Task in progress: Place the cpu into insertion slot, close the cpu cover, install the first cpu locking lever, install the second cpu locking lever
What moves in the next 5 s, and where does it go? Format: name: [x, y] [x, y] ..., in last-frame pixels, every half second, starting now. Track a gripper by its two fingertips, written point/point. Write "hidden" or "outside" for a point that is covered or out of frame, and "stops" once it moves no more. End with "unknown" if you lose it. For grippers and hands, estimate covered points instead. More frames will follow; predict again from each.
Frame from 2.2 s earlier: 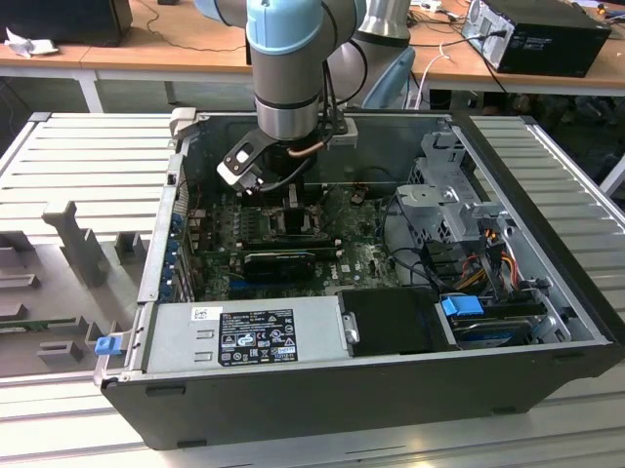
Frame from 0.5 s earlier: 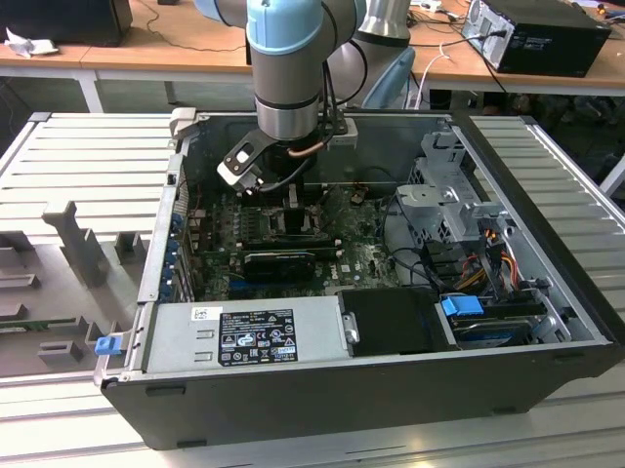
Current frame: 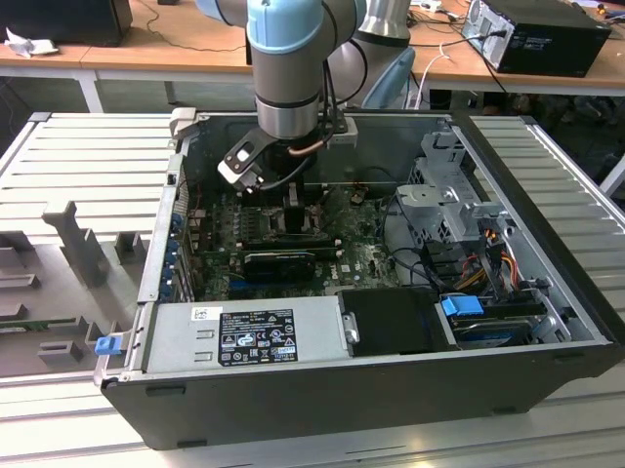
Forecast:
gripper: [293, 244]/[290, 221] [293, 243]/[290, 220] [293, 244]/[290, 220] [294, 240]/[291, 217] [293, 235]/[291, 217] [292, 226]/[292, 224] [292, 223]/[292, 223] stops

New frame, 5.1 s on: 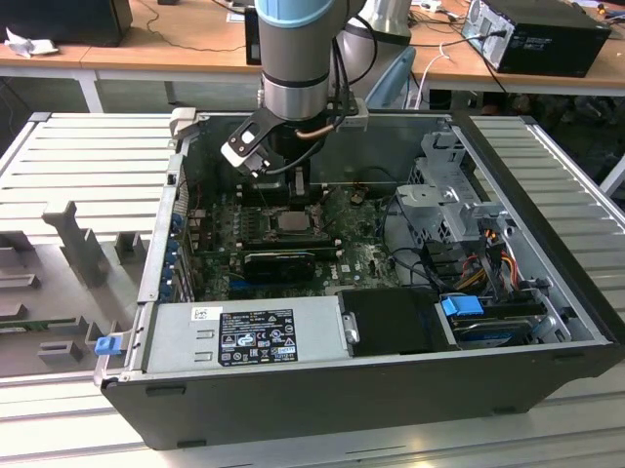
gripper: [296, 220]/[296, 219] [296, 218]/[296, 218] [297, 216]/[297, 216] [297, 212]/[297, 212] [297, 208]/[297, 208] [297, 207]/[297, 207] [299, 207]/[299, 207] [299, 206]/[299, 206] [300, 206]/[300, 205] [303, 206]/[303, 205] [306, 205]/[306, 205]

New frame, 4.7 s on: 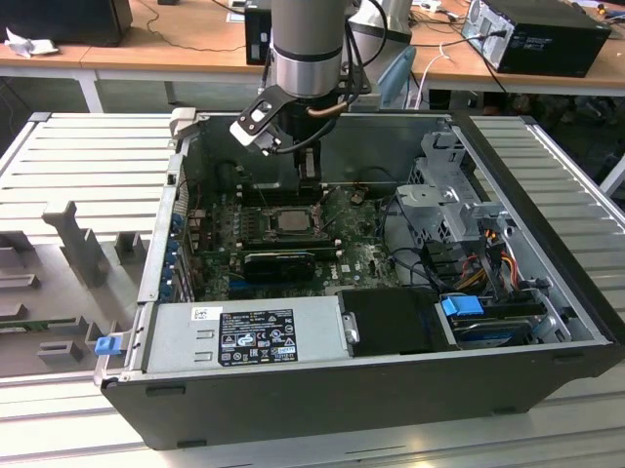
gripper: [305, 205]/[304, 205] [307, 205]/[307, 205] [311, 205]/[310, 205] [313, 204]/[313, 204] [316, 201]/[316, 200] [319, 198]/[319, 198] [324, 197]/[324, 197] [331, 197]/[331, 197] [341, 197]/[341, 196] [352, 197]/[352, 196] [356, 200]/[356, 200]

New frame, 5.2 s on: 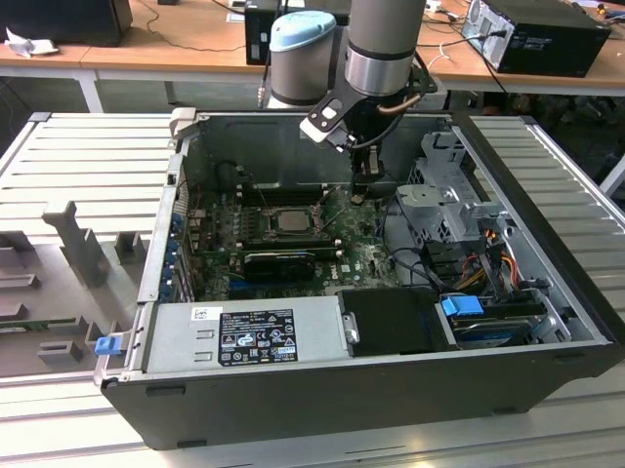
metal CPU socket cover: [331, 207] [330, 207] [328, 206] [326, 204] [325, 203] [323, 202] [321, 202] [319, 201] [317, 201] [313, 203] [304, 208]
gripper: [359, 202]/[359, 202] [352, 208]/[352, 207] [349, 208]/[349, 208] [346, 208]/[346, 208] [344, 209]/[344, 208] [341, 209]/[341, 208] [337, 209]/[337, 209] [335, 209]/[335, 209] [332, 209]/[332, 209] [330, 209]/[330, 209] [325, 209]/[325, 209]

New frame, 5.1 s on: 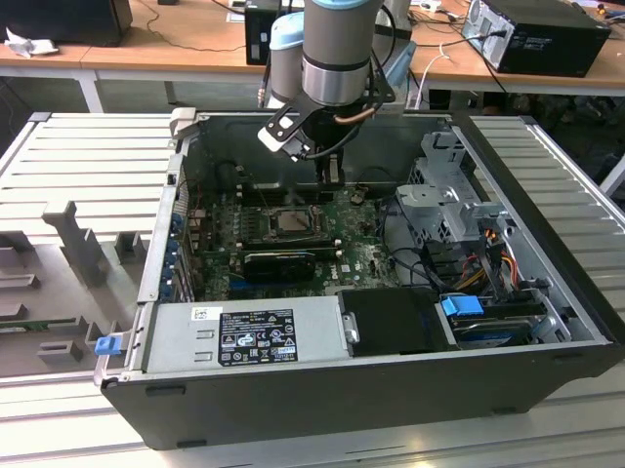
metal CPU socket cover: [302, 209] [298, 214] [295, 219] stops
gripper: [324, 209]/[324, 209] [312, 216]/[312, 216] [309, 221]/[309, 221] [303, 222]/[302, 222] [297, 223]/[297, 222] [292, 223]/[292, 223] [291, 221]/[290, 220] [290, 219]/[290, 218] [290, 216]/[290, 216] [290, 214]/[290, 214] [291, 209]/[290, 209]

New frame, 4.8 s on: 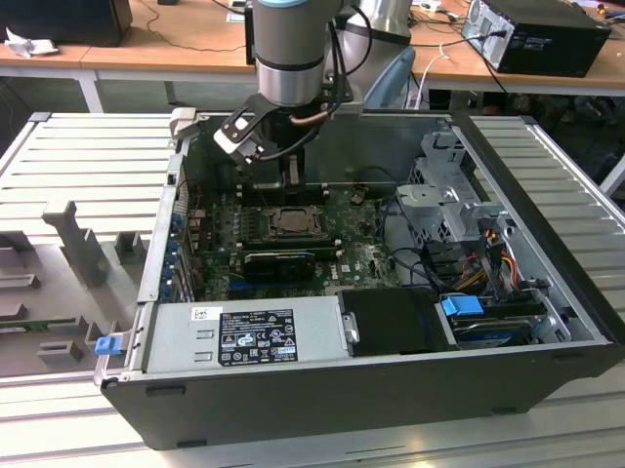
gripper: [290, 212]/[290, 211] [291, 204]/[291, 203] [291, 197]/[291, 196] stops

